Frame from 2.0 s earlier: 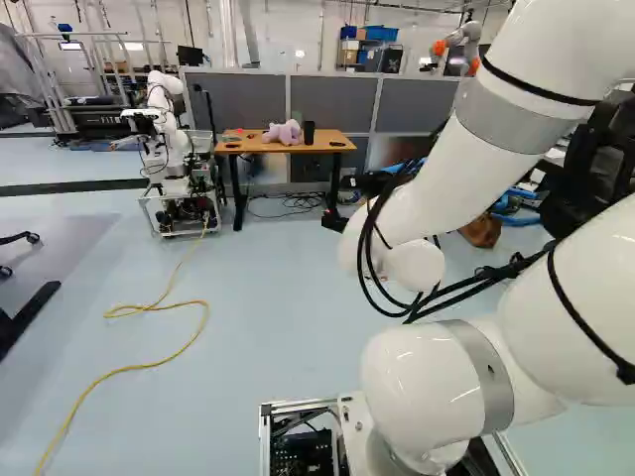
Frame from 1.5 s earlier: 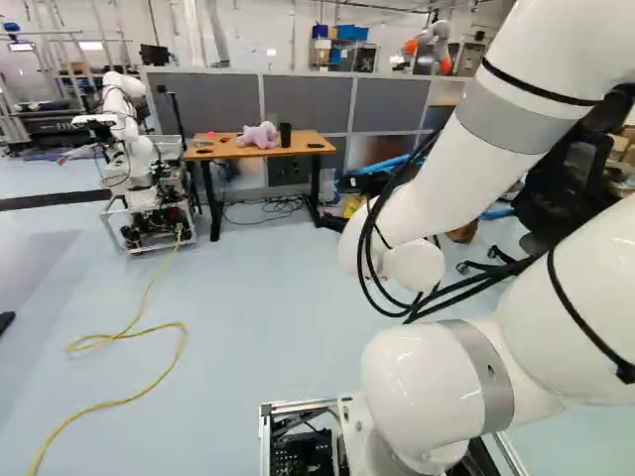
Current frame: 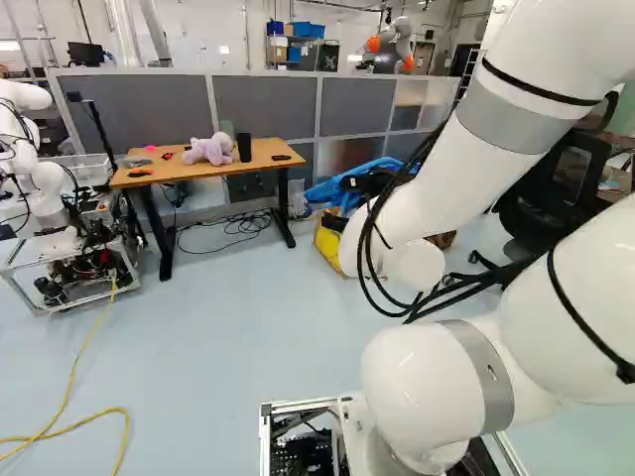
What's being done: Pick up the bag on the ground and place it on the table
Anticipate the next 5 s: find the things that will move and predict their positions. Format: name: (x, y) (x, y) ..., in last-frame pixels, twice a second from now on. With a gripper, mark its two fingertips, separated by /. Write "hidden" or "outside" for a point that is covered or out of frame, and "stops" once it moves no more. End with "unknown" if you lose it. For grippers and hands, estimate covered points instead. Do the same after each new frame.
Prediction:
yellow and brown paper bag: (336, 243) (339, 255) (340, 264) (341, 274) (342, 284) (343, 294) (345, 305) (346, 313) stops

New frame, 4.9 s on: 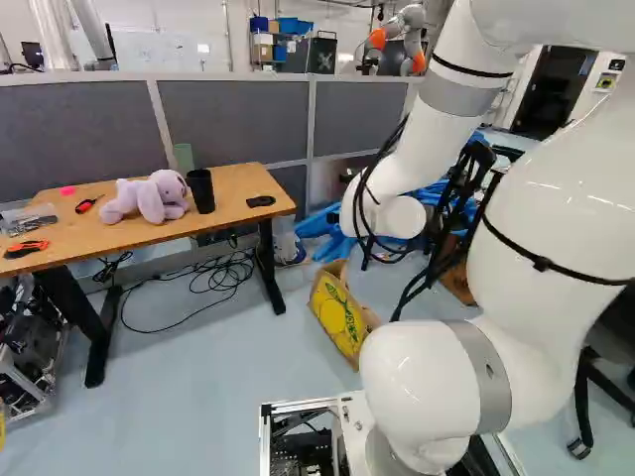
robot's right gripper: (334, 219)/(372, 217) (334, 225)/(371, 222) (334, 223)/(369, 221) (333, 220)/(366, 218) (334, 226)/(366, 224) (335, 238)/(367, 237) (335, 251)/(366, 249) (334, 258)/(365, 256) (334, 268)/(362, 259) (336, 277)/(359, 262) (336, 285)/(356, 266)

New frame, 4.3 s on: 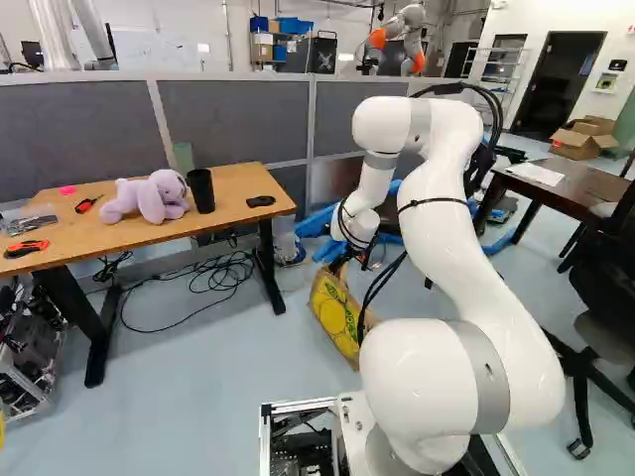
robot's right gripper: (335, 274)/(360, 261) (336, 283)/(357, 264) (336, 288)/(355, 270) (335, 294)/(354, 276) (334, 300)/(353, 281) (334, 305)/(352, 287) (333, 310)/(351, 292) (332, 315)/(351, 297) (332, 320)/(350, 302) (335, 318)/(345, 308) (340, 311)/(341, 310)

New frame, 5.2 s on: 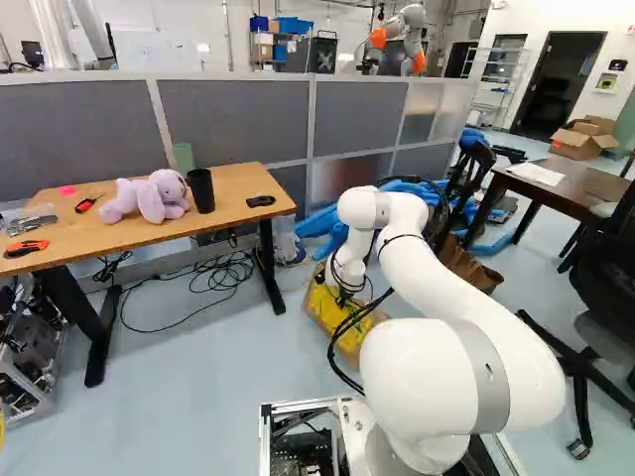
yellow and brown paper bag: (346, 314) (348, 311) (348, 308) (349, 305) (351, 301) (352, 297) (353, 291) (354, 286) (355, 280) (356, 274) (357, 269)
robot's right gripper: (341, 309)/(341, 308) (341, 304)/(342, 303) (342, 299)/(343, 298) (343, 294)/(344, 293) (344, 288)/(345, 288) (345, 282)/(346, 282) (346, 276)/(347, 276) (346, 270)/(348, 270) (347, 265)/(348, 265) (348, 260)/(350, 260) (349, 255)/(350, 255)

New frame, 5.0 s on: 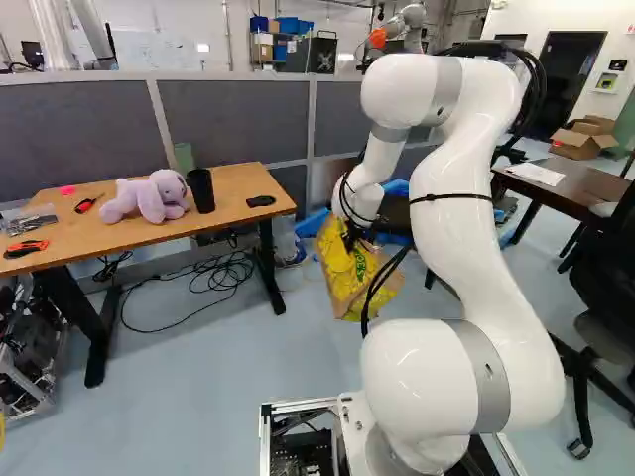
yellow and brown paper bag: (357, 269) (358, 263) (359, 256) (361, 250) (363, 243) (365, 235) (367, 228) (369, 222) (372, 215) (374, 209) (377, 202)
robot's right gripper: (349, 255)/(350, 255) (350, 249)/(351, 249) (351, 243)/(352, 243) (352, 237)/(353, 237) (353, 231)/(354, 230) (354, 224)/(355, 224) (355, 217)/(356, 217) (356, 210)/(358, 210) (358, 205)/(359, 204) (360, 199)/(361, 199) (362, 194)/(363, 193)

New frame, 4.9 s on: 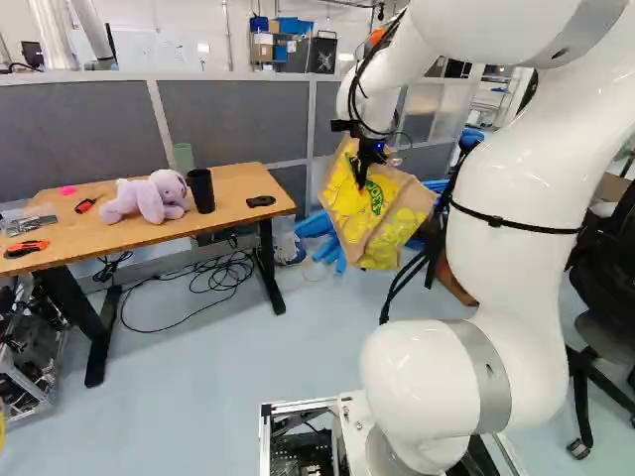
yellow and brown paper bag: (376, 203) (379, 196) (383, 189) (386, 182) (391, 174) (395, 164) (400, 156) stops
robot's right gripper: (361, 195)/(363, 194) (363, 189)/(365, 188) (366, 182)/(367, 182) (368, 175)/(370, 174) (371, 167)/(372, 167) (373, 158)/(375, 158) (376, 149)/(378, 148) stops

